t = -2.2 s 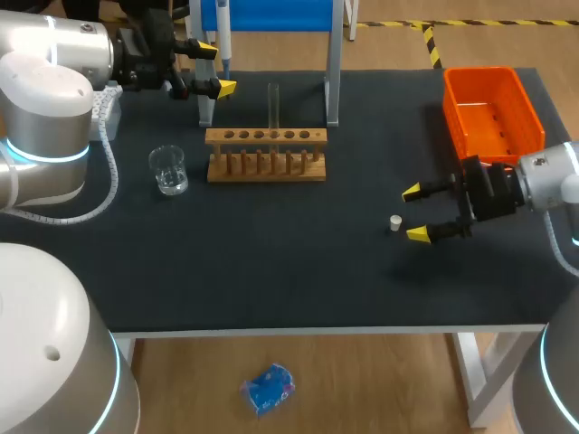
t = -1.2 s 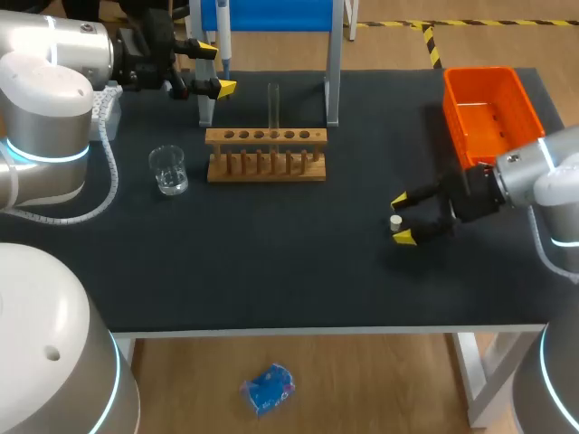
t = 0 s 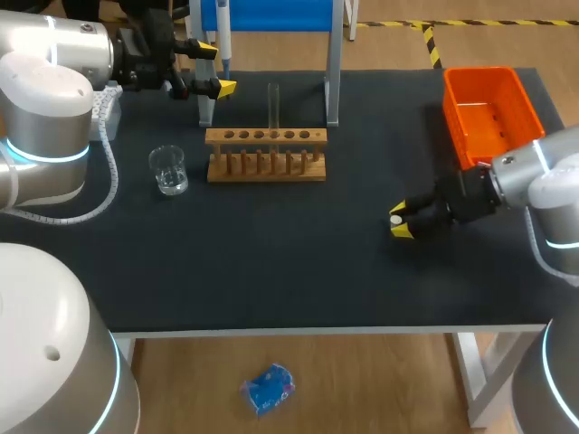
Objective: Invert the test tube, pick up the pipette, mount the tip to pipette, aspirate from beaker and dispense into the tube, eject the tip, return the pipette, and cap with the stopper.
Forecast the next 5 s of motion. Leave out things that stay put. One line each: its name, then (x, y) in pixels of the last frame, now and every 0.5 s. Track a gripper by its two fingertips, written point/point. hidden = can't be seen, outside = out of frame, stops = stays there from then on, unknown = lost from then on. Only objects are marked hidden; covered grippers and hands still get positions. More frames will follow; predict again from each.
small white stopper: (395, 222) (395, 222) (393, 201) (371, 145) (359, 131) (347, 117) (326, 97) (292, 78) (272, 73) (270, 74) (271, 78)
robot's right gripper: (390, 233)/(389, 219) (390, 228)/(389, 222) (387, 207)/(387, 201) (365, 150)/(365, 144) (342, 122)/(342, 116) (342, 122)/(342, 116) (320, 101)/(320, 96) (283, 77)/(284, 72) (264, 76)/(265, 70) (263, 75)/(264, 70) (265, 79)/(266, 74)

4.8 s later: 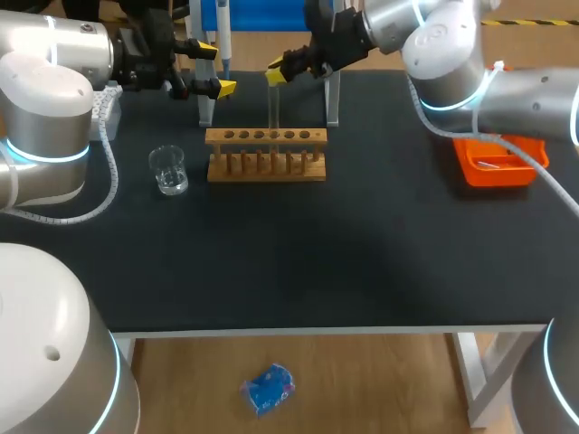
robot's right gripper: (265, 78)/(266, 73) (265, 81)/(266, 76) (264, 85)/(266, 80) (266, 87)/(267, 82) (266, 90)/(270, 76) (263, 82)/(272, 58) (265, 69)/(272, 47) (266, 61)/(267, 58) (266, 66)/(266, 66) (265, 72)/(265, 72) (265, 77)/(265, 76)

